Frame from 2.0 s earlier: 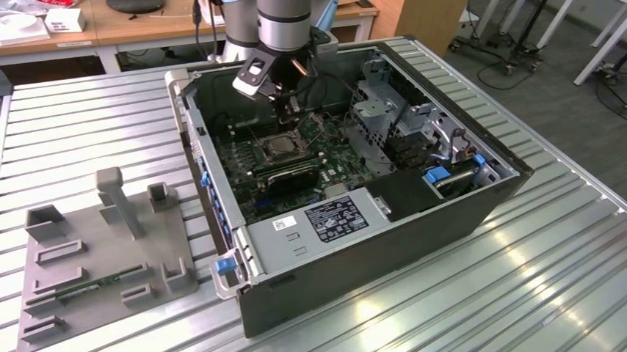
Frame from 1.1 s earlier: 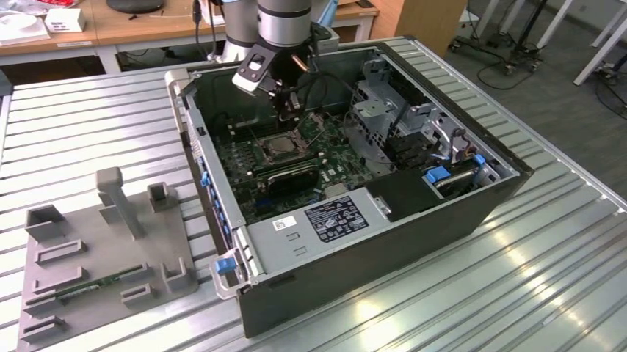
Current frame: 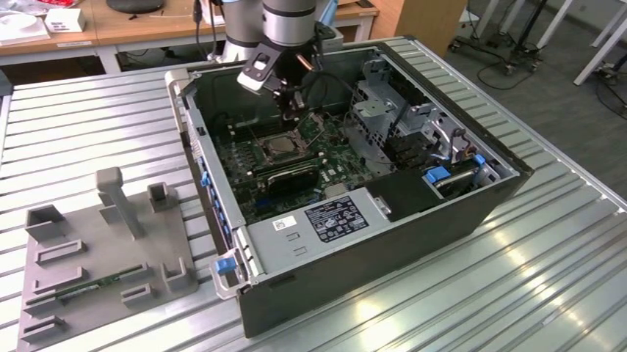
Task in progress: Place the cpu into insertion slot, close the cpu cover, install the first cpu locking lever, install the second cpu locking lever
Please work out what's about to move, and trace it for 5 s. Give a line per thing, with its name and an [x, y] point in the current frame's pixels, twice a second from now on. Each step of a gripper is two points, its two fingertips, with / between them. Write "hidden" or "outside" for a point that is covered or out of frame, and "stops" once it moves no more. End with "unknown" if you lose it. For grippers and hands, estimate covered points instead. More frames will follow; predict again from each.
gripper: [288, 130]/[288, 130] [291, 130]/[290, 130] [292, 129]/[291, 129] [294, 129]/[294, 129] [299, 127]/[299, 127] [305, 126]/[305, 126] [311, 124]/[311, 124] [315, 123]/[315, 123] [316, 122]/[316, 122] [318, 121]/[318, 121] [324, 120]/[324, 119]

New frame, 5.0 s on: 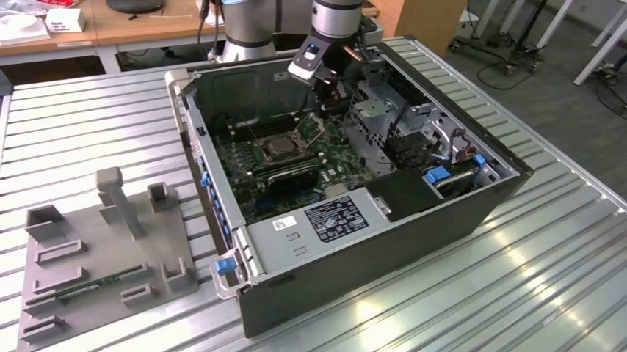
metal cpu cover: [310, 129] [310, 129] [310, 129] [310, 129] [310, 129] [310, 129] [304, 128] [297, 130] [286, 142] [281, 147] [281, 147]
cpu locking lever: [315, 139] [315, 139] [315, 139] [315, 139] [314, 139] [313, 138] [310, 137] [305, 136] [301, 138] stops
gripper: [324, 120]/[324, 119] [328, 118]/[328, 118] [329, 119]/[329, 119] [328, 122]/[328, 122] [328, 124]/[328, 124] [326, 124]/[326, 124] [319, 126]/[319, 126] [310, 129]/[310, 129] [301, 132]/[301, 132] stops

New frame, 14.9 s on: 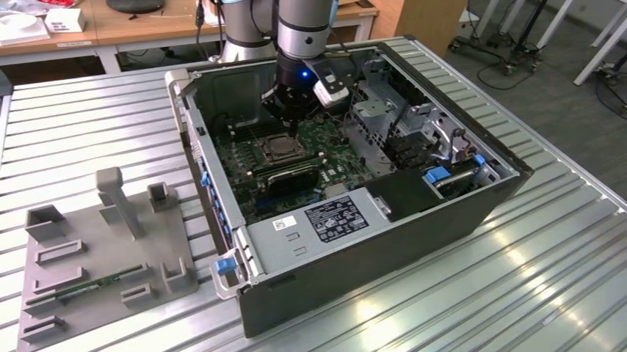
cpu locking lever: [299, 139] [299, 139] [299, 139] [299, 139] [299, 139] [299, 139] [298, 139] [297, 141] [293, 143] [290, 145] [287, 148]
gripper: [294, 137]/[293, 137] [294, 137]/[293, 137] [294, 137]/[293, 137] [294, 137]/[294, 137] [296, 136]/[296, 136] [295, 137]/[295, 137] [295, 138]/[294, 138] [292, 139]/[292, 139] [285, 141]/[285, 141] [277, 143]/[277, 143] [271, 146]/[271, 146]

